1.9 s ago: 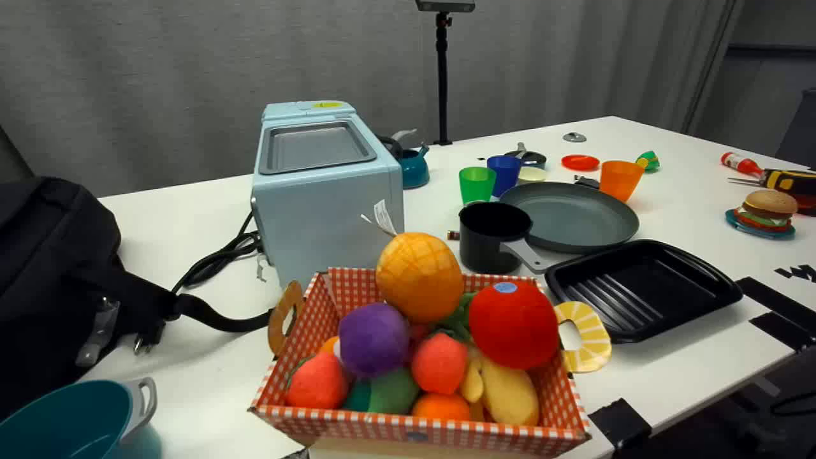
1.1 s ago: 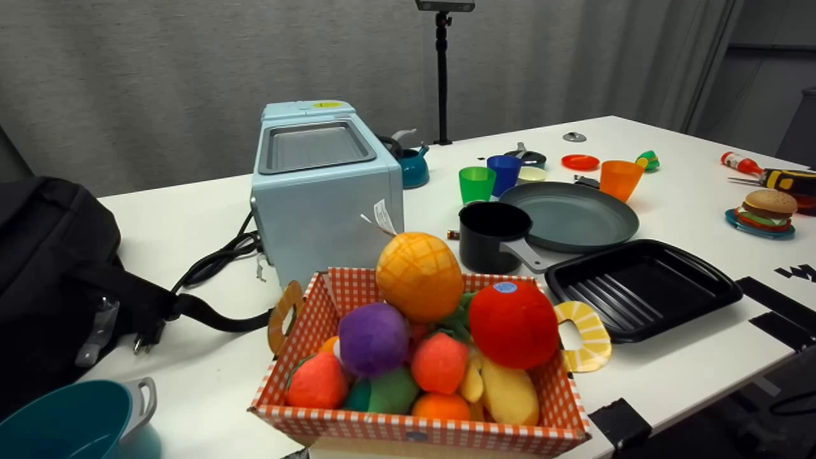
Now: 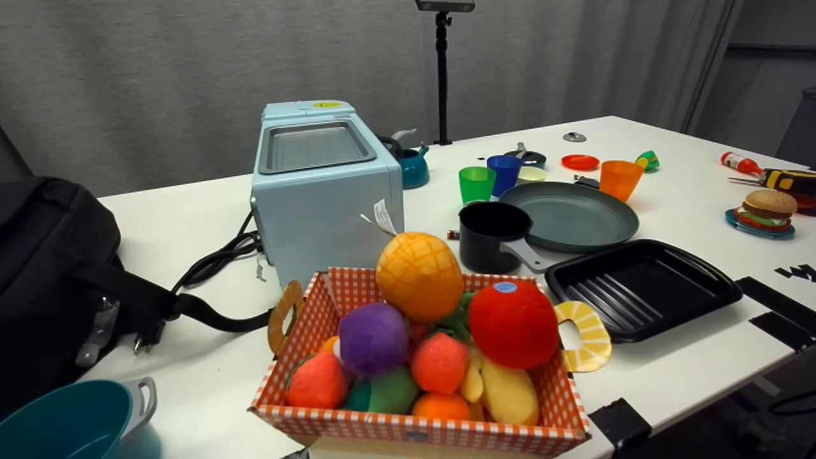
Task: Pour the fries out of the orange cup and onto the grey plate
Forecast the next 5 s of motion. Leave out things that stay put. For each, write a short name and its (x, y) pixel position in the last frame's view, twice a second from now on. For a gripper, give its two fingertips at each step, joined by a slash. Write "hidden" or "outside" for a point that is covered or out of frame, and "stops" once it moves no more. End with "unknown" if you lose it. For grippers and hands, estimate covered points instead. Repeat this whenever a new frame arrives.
gripper: outside outside/(805, 51) (779, 54)/(704, 79) (758, 50)/(685, 74) (758, 49)/(684, 73) (724, 74)/(653, 96) (656, 111)/(600, 130) (637, 120)/(597, 139) (633, 120)/(597, 139) (626, 127)/(588, 143) (613, 136)/(573, 148)

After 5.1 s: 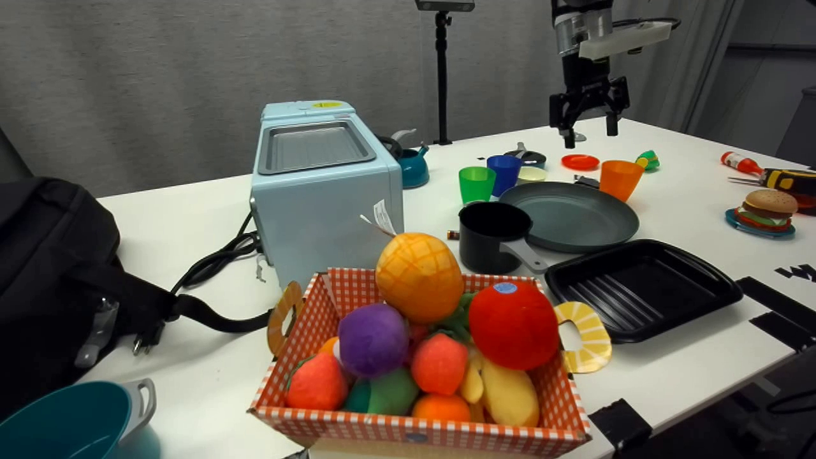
orange cup: (620, 181) (620, 181) (620, 181) (620, 181) (618, 180) (605, 171) (593, 162) (578, 152) (557, 135) (540, 138) (531, 143)
gripper: (611, 137)/(572, 148) (615, 146)/(576, 158) (622, 150)/(584, 164) (624, 156)/(586, 170) (622, 168)/(586, 181) (608, 183)/(592, 188) (595, 182)/(593, 183) (561, 148)/(559, 148) (541, 120)/(539, 120) (528, 134)/(526, 134) (522, 134)/(520, 133)

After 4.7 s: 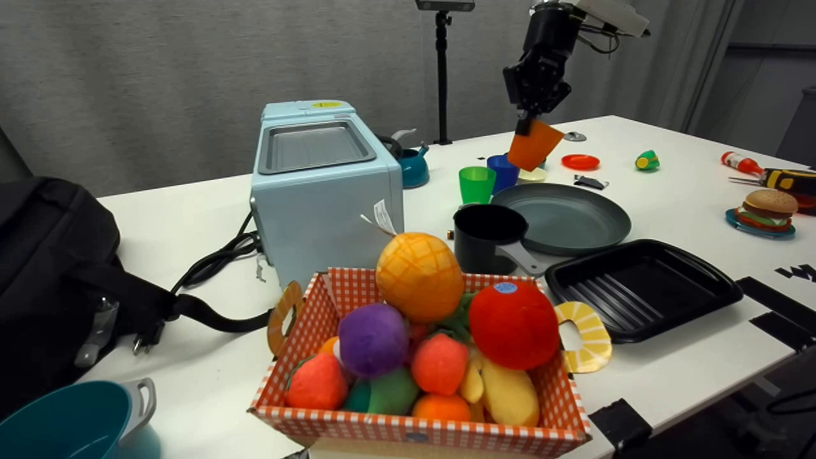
orange cup: (534, 145) (527, 140) (521, 135) (508, 119) (507, 98) (509, 75) (512, 55) (512, 45) (506, 43) (488, 57) (491, 68)
yellow toy fry: hidden hidden hidden hidden (529, 123) (535, 145) (553, 178) (574, 206) stops
yellow toy fry: hidden hidden hidden hidden hidden hidden (528, 173) (540, 198) stops
yellow toy fry: hidden hidden hidden hidden hidden hidden (543, 179) (564, 210) (580, 222) (598, 222) (602, 222)
yellow toy fry: hidden hidden hidden hidden hidden hidden (533, 76) (528, 130) (518, 215) hidden hidden
gripper: (523, 137)/(521, 136) (525, 134)/(524, 133) (521, 124)/(520, 122) (506, 102)/(506, 99) (510, 83)/(509, 80) (513, 60)/(513, 57) (519, 32)/(519, 28) (520, 24)/(521, 21) (513, 21)/(514, 18) (492, 38)/(492, 35) (465, 54)/(464, 52)

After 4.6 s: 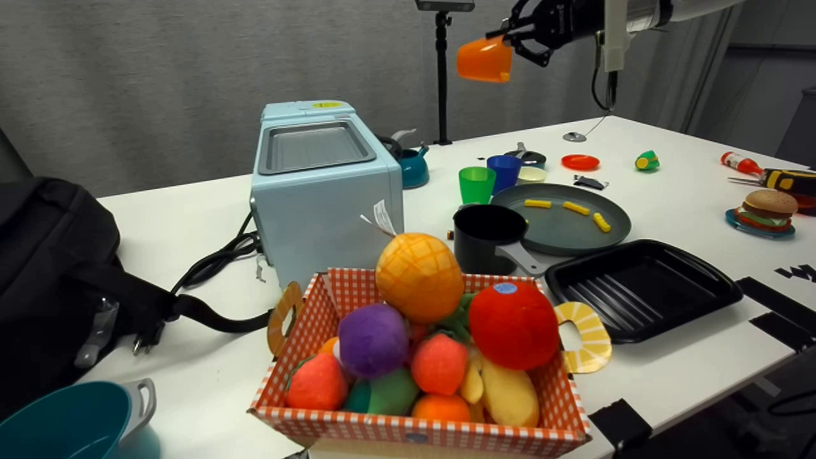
orange cup: (485, 60) (493, 70) (501, 81) (515, 94) (540, 113) (565, 133) (582, 152) (588, 170) (593, 179) stops
gripper: (485, 40)/(484, 37) (466, 65)/(464, 63) (484, 85)/(483, 84) (501, 83)/(499, 82) (527, 113)/(525, 113) (552, 129)/(550, 128) (567, 153)/(565, 153) (572, 172)/(570, 172) (577, 177)/(574, 177) (582, 162)/(554, 164) (575, 125)/(531, 124)

